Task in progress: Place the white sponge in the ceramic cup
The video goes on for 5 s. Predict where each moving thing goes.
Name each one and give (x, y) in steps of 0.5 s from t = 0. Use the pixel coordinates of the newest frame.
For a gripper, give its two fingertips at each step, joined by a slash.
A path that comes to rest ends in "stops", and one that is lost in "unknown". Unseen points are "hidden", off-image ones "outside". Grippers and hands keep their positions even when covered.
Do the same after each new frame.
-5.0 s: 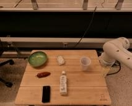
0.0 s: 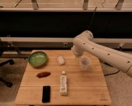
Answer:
robot's right gripper: (76, 65)/(71, 52) (73, 64)/(68, 52) (72, 64)/(66, 52) (70, 64)/(65, 52) (69, 64)/(64, 53) (68, 64)/(63, 53) (67, 65)/(62, 54) (66, 65)/(62, 54) (66, 65)/(62, 54) (66, 65)/(62, 55) (65, 65)/(60, 56)

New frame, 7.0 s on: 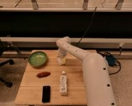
white sponge: (61, 60) (61, 60) (61, 60) (61, 60) (61, 59) (64, 54) (69, 52) (71, 52) (72, 52) (74, 53) (75, 53)
robot's right gripper: (61, 62)/(60, 61) (61, 62)/(60, 61) (61, 62)/(60, 61) (61, 62)/(60, 61) (62, 61)/(61, 59) (64, 55)/(63, 53) (69, 54)/(68, 52) (72, 52)/(71, 50) (78, 50)/(77, 48) (79, 54)/(78, 52) (80, 56)/(80, 53)

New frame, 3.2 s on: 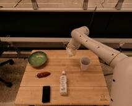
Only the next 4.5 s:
white sponge: (70, 52) (71, 52) (73, 52) (74, 53) (76, 53) (77, 54) (79, 54) (80, 54) (82, 55) (83, 55)
robot's right gripper: (70, 53)/(69, 51) (74, 50)/(73, 48) (78, 51)/(78, 48) (79, 54)/(78, 52) (81, 56)/(80, 54) (82, 57)/(82, 54) (83, 57)/(83, 55) (83, 59)/(82, 53) (83, 61)/(82, 51) (83, 59)/(83, 53)

